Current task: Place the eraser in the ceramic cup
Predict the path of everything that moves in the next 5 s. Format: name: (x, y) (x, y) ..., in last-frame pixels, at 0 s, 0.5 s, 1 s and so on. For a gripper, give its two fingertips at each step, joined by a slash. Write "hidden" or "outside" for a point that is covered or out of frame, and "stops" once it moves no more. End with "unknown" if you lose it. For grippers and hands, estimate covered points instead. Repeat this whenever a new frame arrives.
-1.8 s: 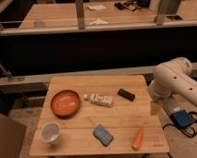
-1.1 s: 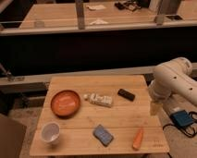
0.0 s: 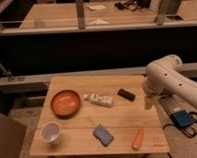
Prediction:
robot's right gripper: (146, 109)/(140, 87) (144, 107)/(138, 86) (142, 104)/(136, 84) (139, 102)/(134, 83) (138, 101)/(132, 82) (135, 101)/(130, 83) (133, 101)/(127, 84) (131, 102)/(125, 85) (131, 103)/(125, 87) stops

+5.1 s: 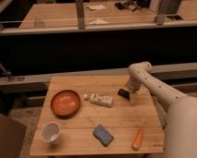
black eraser: (126, 95) (126, 95) (126, 95) (126, 95) (126, 95) (127, 94) (126, 93) (123, 93) (119, 92) (116, 91) (114, 90)
robot's right gripper: (131, 103)/(124, 88) (131, 103)/(124, 88) (131, 103)/(124, 88) (129, 101)/(125, 90) (127, 96)/(127, 94) (128, 94)/(128, 93) (126, 93)/(126, 92) (123, 92)/(122, 91) (120, 91)/(119, 90) (117, 90)/(117, 89) (115, 90)/(114, 89)

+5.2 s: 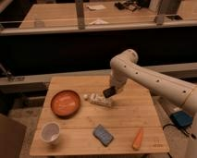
black eraser: (113, 90) (109, 90) (105, 91) (99, 93) (95, 95) (91, 97) (84, 98) (78, 98) (73, 97) (67, 97) (63, 98)
robot's right gripper: (113, 90)/(112, 89) (110, 90)/(109, 89) (106, 91)/(104, 90) (100, 93)/(99, 92) (95, 95)/(94, 94) (91, 96)/(90, 95) (85, 97)/(83, 96) (78, 96)/(76, 95) (73, 95)/(71, 94) (69, 95)/(67, 94) (63, 97)/(62, 97)

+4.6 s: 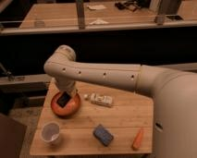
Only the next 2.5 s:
black eraser: (66, 97) (63, 99) (59, 101) (57, 104) (55, 107) (54, 110)
robot's right gripper: (67, 95)/(66, 95) (63, 98)/(61, 97) (60, 100)/(58, 99) (58, 103)/(56, 103) (56, 106)/(54, 105) (54, 109)/(53, 108)

